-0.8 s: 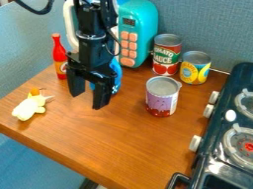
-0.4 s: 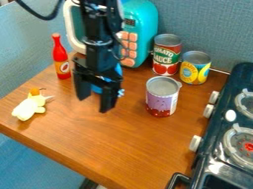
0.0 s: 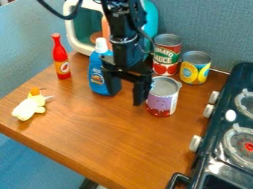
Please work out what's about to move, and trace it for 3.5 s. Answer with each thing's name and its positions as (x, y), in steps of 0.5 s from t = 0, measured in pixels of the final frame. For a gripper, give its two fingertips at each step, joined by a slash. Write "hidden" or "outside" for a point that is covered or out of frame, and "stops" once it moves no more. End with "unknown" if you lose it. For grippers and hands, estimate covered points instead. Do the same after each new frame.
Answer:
purple can: (162, 96) (162, 96) (162, 96) (162, 96) (161, 100) (146, 112) (125, 131) (116, 138)
black robot gripper: (113, 94)/(138, 105) (134, 83)/(160, 91) (155, 71)/(181, 78) (160, 74)/(185, 80) (158, 84)/(183, 90) (141, 101)/(166, 108) (120, 113)/(145, 122) (111, 119)/(136, 128)

